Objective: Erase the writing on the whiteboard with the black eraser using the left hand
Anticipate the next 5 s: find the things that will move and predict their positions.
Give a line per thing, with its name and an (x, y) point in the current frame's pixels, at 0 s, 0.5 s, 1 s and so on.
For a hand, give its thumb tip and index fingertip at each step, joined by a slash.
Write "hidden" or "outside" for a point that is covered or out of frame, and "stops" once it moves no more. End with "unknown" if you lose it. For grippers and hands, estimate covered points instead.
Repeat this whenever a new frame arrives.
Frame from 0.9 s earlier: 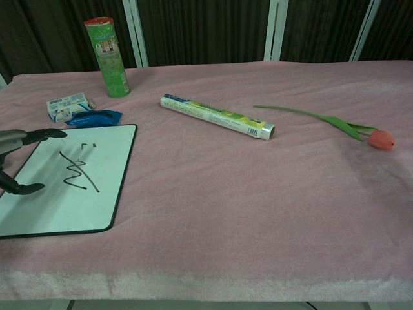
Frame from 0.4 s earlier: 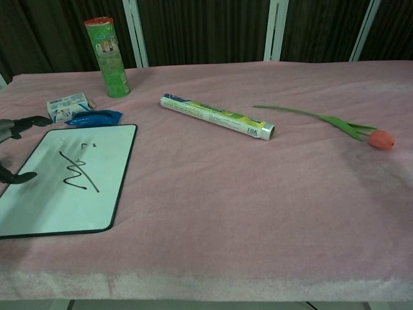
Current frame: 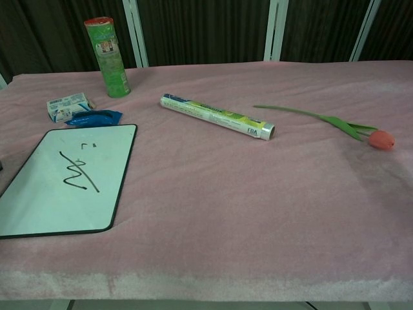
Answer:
black eraser: (0, 166) (0, 166) (0, 166) (0, 149) (46, 119) (85, 136) (85, 138) (69, 141) (57, 143) (53, 149) (61, 160)
left robot hand: outside outside outside outside (50, 129)/(56, 102) (90, 143)/(93, 120) (90, 146)/(93, 123) (74, 149)/(78, 125) (61, 152)/(66, 128) (57, 157)/(64, 133) (65, 169)/(72, 143)

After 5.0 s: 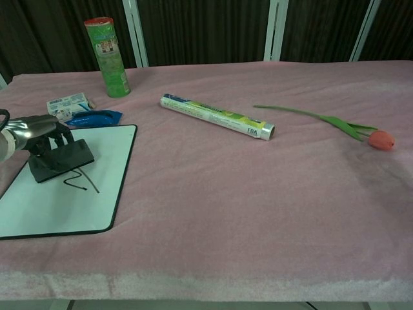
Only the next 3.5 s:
black eraser: (61, 160) (68, 172) (66, 183) (63, 197) (43, 174) hidden hidden hidden
left robot hand: (65, 169)/(72, 143) (71, 183)/(83, 155) (68, 195)/(83, 165) (65, 211)/(84, 178) (44, 187)/(63, 154) outside outside outside

